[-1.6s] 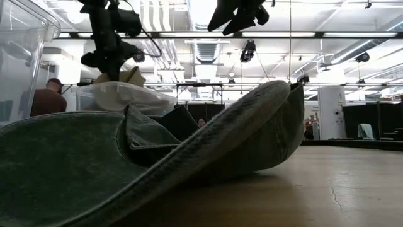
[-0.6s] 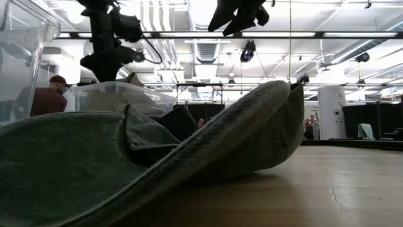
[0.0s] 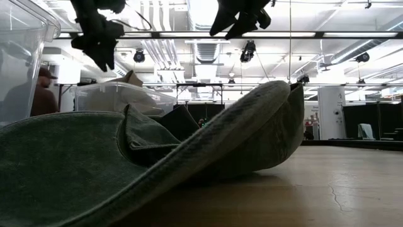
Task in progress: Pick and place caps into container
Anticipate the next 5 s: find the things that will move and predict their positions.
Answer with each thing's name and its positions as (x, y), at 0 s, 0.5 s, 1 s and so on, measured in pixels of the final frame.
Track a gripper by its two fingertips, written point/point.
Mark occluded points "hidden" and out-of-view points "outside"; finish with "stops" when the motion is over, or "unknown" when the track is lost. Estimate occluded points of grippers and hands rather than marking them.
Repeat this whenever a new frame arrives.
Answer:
green cap: (144, 154) (144, 154) (144, 154) (144, 154) (144, 154) (144, 154) (150, 151) (160, 146) (202, 39) (206, 12) (189, 9)
robot's left gripper: (106, 71)/(112, 69) (122, 46)/(127, 41) (126, 43)/(131, 37) (132, 34)/(135, 26) (130, 28)/(132, 19) (129, 26)/(130, 17) (128, 29)/(130, 20) (128, 29)/(130, 20) (130, 28)/(131, 17) (137, 11)/outside (146, 7)/outside
robot's right gripper: (211, 35)/(225, 39) (223, 50)/(236, 59) (230, 40)/(244, 58) outside/(279, 34) outside/(304, 46) (242, 57)/(294, 113) (241, 135)/(258, 148) (233, 111)/(234, 111) (247, 32)/(247, 32) (231, 5)/(231, 6) (214, 2)/(214, 2)

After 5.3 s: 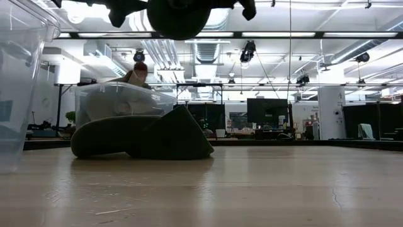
green cap: (179, 10) (170, 12) (161, 13) (134, 5) (102, 2) (91, 2) (87, 4) (87, 6) (87, 9) (81, 16) hidden
robot's left gripper: (147, 3)/outside (147, 8)/outside (147, 12)/(147, 11) (117, 8)/(117, 7) (89, 6)/(89, 5) (81, 5)/(81, 4) (70, 12)/(70, 12) (69, 12)/(69, 12) (59, 14)/(59, 13) (27, 14)/(27, 13) outside
robot's right gripper: (203, 8)/(203, 8) (194, 10)/(194, 10) (190, 9)/(192, 10) (201, 27)/(213, 30) (210, 35)/(223, 34) (210, 33)/(223, 33) (211, 32)/(219, 28) (209, 27)/(214, 22) (194, 2)/outside (195, 5)/(196, 2) (199, 25)/(201, 20)

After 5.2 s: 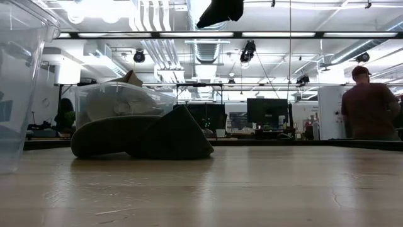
green cap: hidden (137, 4) (133, 14) (135, 16) (138, 17) (143, 16) (146, 15) (151, 10) (155, 11) (139, 7) (112, 3)
robot's left gripper: outside outside (96, 6)/(96, 5) (96, 6)/(96, 5) (102, 10)/(102, 9) (101, 6)/(101, 5) outside outside outside outside outside
robot's right gripper: (198, 26)/(201, 21) (200, 30)/(202, 24) outside outside outside outside outside outside outside outside outside

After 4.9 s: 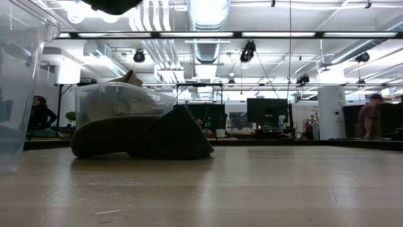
green cap: (112, 3) hidden (20, 15) (9, 34) (4, 53) (3, 57) stops
dark green cap: (146, 136) (146, 136) (146, 136) (146, 136) (146, 136) (146, 136) (146, 136) (146, 136) (150, 133) (163, 107) (153, 51)
robot's right gripper: outside outside outside outside outside (138, 43)/(134, 41) (136, 99)/(134, 93) (135, 112)/(133, 108) (137, 127)/(136, 126) (157, 100)/(157, 100) (169, 45)/(169, 45)

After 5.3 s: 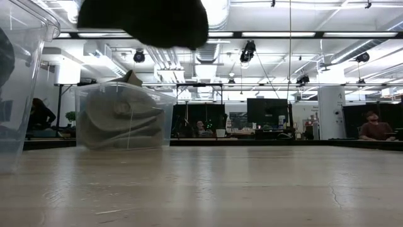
green cap: (3, 57) (3, 57) (3, 57) (3, 59) (3, 67) stops
dark green cap: (147, 18) (117, 3) hidden (3, 9) (5, 46) (5, 54) (5, 56) stops
robot's right gripper: (150, 3)/(150, 3) outside outside outside outside outside outside outside outside outside (283, 11)/(283, 11)

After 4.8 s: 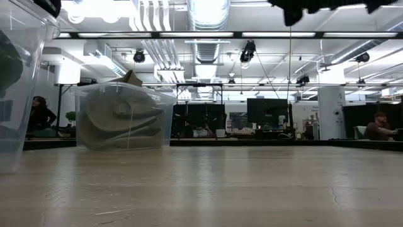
robot's left gripper: outside (68, 3)/(68, 3) outside (93, 33)/(93, 33) (98, 51)/(98, 51) (99, 54)/(99, 54) stops
robot's right gripper: outside (300, 27)/(300, 27) (318, 41)/(318, 41) (324, 53)/(324, 53) (320, 57)/(320, 57) stops

